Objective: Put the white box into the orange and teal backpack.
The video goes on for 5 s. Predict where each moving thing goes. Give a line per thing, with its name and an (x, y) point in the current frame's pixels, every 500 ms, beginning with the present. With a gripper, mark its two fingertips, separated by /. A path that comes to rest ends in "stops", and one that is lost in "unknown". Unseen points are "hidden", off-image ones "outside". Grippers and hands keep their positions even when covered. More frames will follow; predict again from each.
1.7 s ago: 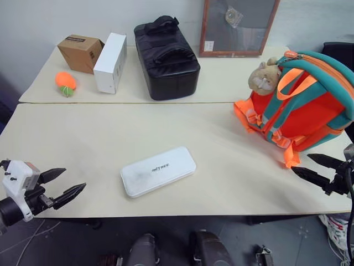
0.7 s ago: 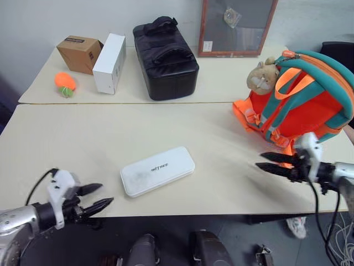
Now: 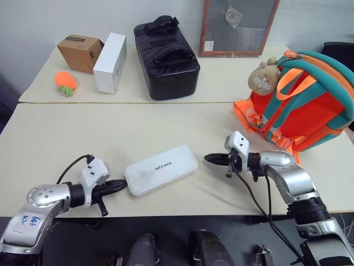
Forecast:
white flat box with logo: (161, 170) (166, 165) (170, 160) (170, 159) (169, 162) (170, 162) (173, 158) (174, 150) (170, 137) (158, 110) (148, 100)
left gripper: (128, 183)/(126, 181) (132, 174)/(130, 172) (136, 164)/(134, 162) (133, 156)/(129, 153) (126, 152)/(118, 147) (139, 157)/(133, 158) (161, 155)/(155, 158) (166, 150)/(162, 153) (160, 139)/(157, 142) (151, 116)/(148, 120) (143, 107)/(140, 111)
right gripper: (204, 158)/(205, 156) (204, 155)/(206, 154) (205, 153)/(206, 151) (206, 156)/(207, 155) (208, 160)/(209, 158) (208, 160)/(209, 158) (208, 162)/(209, 160) (209, 163)/(210, 161) (222, 156)/(228, 153) (272, 117)/(294, 114) (256, 114)/(271, 112)

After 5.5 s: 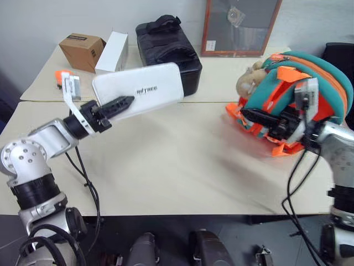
white flat box with logo: (139, 91) (157, 77) (179, 75) hidden hidden hidden hidden hidden hidden hidden hidden
orange and teal backpack: (296, 101) (274, 111) (261, 121) (261, 121) (262, 121) (256, 120) (254, 120) (252, 121) (250, 122) (246, 123) (245, 122)
beige plush keychain: (252, 82) (235, 99) (226, 113) (225, 115) (222, 117) (215, 121) (213, 119) (211, 118) (196, 108) (169, 100) (172, 141)
left gripper: (134, 98)/(132, 101) (149, 85)/(147, 89) (167, 84)/(164, 88) (195, 99)/(192, 102) (226, 108)/(223, 111) (233, 117)/(229, 116) (226, 123)/(222, 113) (220, 130)/(214, 110) (202, 123)/(197, 101) (173, 110)/(170, 97) (174, 149)/(167, 135)
right gripper: (241, 111)/(248, 110) (240, 131)/(246, 129) (241, 150)/(246, 147) (236, 150)/(241, 147) (229, 150)/(234, 147) (225, 150)/(230, 148) (224, 150)/(229, 148) (223, 150)/(228, 148) (223, 151)/(228, 149) (224, 153)/(229, 152) (226, 150)/(230, 148)

